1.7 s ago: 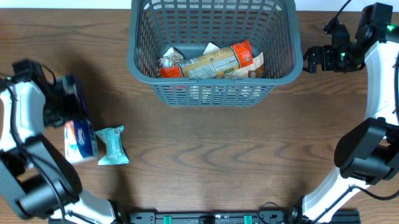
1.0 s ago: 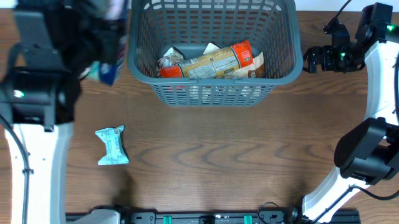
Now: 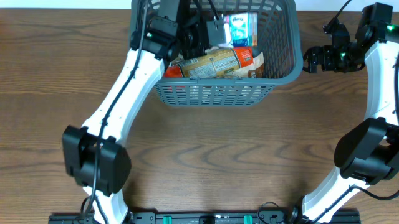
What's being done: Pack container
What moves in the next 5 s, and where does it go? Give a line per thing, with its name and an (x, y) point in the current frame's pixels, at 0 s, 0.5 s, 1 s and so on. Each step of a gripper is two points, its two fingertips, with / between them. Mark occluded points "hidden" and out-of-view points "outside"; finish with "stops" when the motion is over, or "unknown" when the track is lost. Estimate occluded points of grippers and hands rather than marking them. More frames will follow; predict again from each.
blue Kleenex tissue multipack: (217, 31) (210, 43) (205, 52) stops
small teal packet: hidden hidden hidden (112, 146) (112, 146) (112, 146) (112, 146) (113, 145) (114, 145) (105, 115) (104, 47)
robot's left gripper: (209, 30)/(211, 39) (201, 46)/(203, 59) (193, 27)/(207, 56) (103, 18)/(145, 41) (52, 108)/(95, 103) (87, 142)/(119, 133) (96, 147)/(126, 138) (99, 149)/(128, 142) (113, 145)/(116, 144) (107, 123)/(109, 123) (82, 30)/(85, 29)

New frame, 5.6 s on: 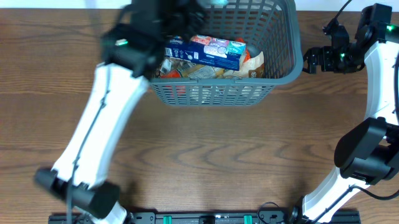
small teal packet: (215, 1) (232, 27) (229, 41) (222, 43) stops
robot's left gripper: (204, 1)/(205, 3) (225, 33)/(225, 35) (213, 21)/(226, 51) (153, 43)/(179, 62) (122, 37)/(156, 55) (53, 46)/(97, 48) (48, 76)/(93, 75) (76, 120)/(115, 119) (81, 134)/(120, 133) stops
robot's right gripper: (301, 66)/(328, 66) (301, 67)/(328, 67) (301, 67)/(327, 67) (301, 66)/(328, 66) (302, 65)/(329, 65) (321, 39)/(353, 39) (327, 56)/(364, 59) (300, 102)/(336, 101) (290, 133)/(325, 130) (290, 135)/(325, 132) (298, 137)/(335, 136)

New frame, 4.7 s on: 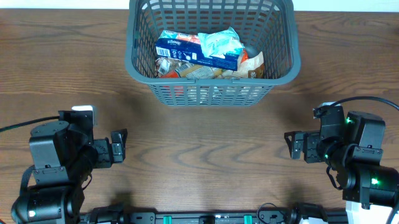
robot's left gripper: (81, 134)/(120, 133) (81, 134)/(120, 133) (81, 134)/(120, 133) (81, 134)/(120, 133) (81, 134)/(120, 133) (81, 134)/(120, 133) (81, 134)/(120, 133) (81, 134)/(120, 133) (78, 137)/(117, 137) (82, 143)/(123, 146) (87, 118)/(126, 121)
robot's right gripper: (290, 135)/(325, 132) (303, 133)/(342, 132) (289, 122)/(328, 115) (277, 123)/(312, 117) (279, 126)/(313, 122) (283, 125)/(316, 124) stops

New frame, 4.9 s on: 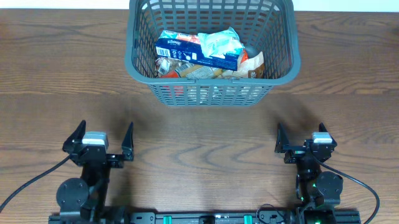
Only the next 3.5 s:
robot's left gripper: (86, 121)/(126, 123) (96, 121)/(132, 123) (102, 125)/(136, 128) (100, 126)/(134, 127) stops

